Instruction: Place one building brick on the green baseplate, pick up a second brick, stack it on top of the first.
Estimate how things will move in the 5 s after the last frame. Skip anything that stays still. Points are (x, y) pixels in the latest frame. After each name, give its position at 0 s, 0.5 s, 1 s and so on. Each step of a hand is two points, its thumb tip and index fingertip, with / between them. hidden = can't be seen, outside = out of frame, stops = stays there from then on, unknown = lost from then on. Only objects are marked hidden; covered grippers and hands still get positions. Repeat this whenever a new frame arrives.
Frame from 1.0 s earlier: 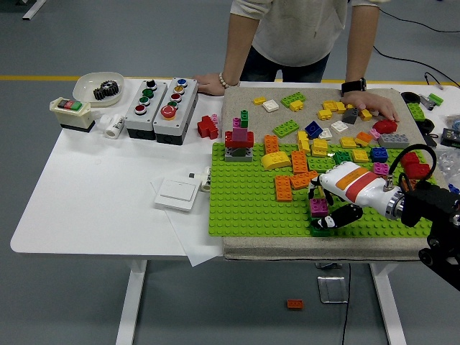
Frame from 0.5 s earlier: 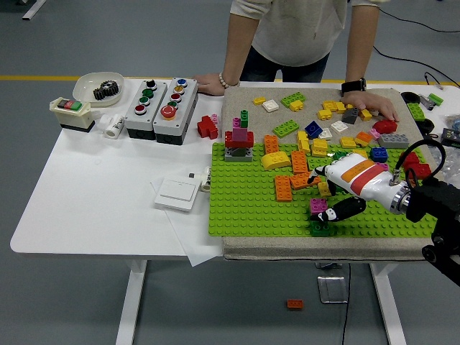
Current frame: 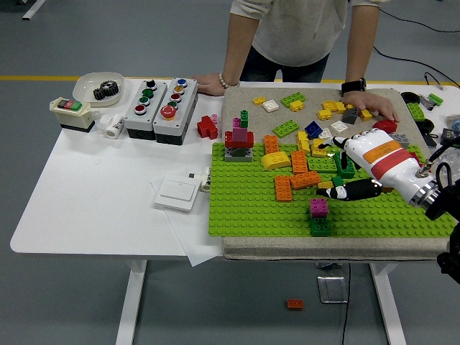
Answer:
white robot hand: (316, 192)/(318, 147) (310, 216)/(311, 183) (309, 232)/(309, 206) (307, 238)/(308, 214) (311, 239)/(313, 216) (313, 240)/(314, 217) (312, 243)/(313, 219) (311, 243)/(311, 220) (311, 237)/(311, 214) stops
human hand on the left: (195, 91)/(180, 87) (195, 91)/(180, 87) (195, 91)/(180, 87) (195, 91)/(180, 87) (195, 91)/(180, 87) (195, 91)/(180, 87) (196, 90)/(180, 87) (188, 78)/(174, 76) (146, 23)/(140, 28) (88, 13)/(83, 19) outside
human hand on the right: (360, 111)/(392, 120) (360, 111)/(392, 120) (360, 111)/(392, 120) (360, 111)/(392, 120) (360, 111)/(392, 120) (360, 111)/(392, 120) (362, 108)/(392, 120) (355, 89)/(380, 110) (293, 51)/(304, 61) (210, 55)/(218, 58) outside

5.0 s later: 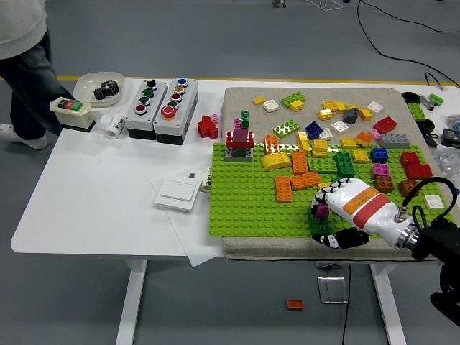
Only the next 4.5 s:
white robot hand: (312, 236)/(313, 213) (315, 230)/(317, 208) (338, 189)/(343, 165) (370, 176)/(376, 148) (372, 171)/(380, 143) (373, 147)/(388, 124) (423, 136)/(408, 119) (436, 137)/(415, 123) (440, 141)/(419, 128) (442, 147)/(424, 137)

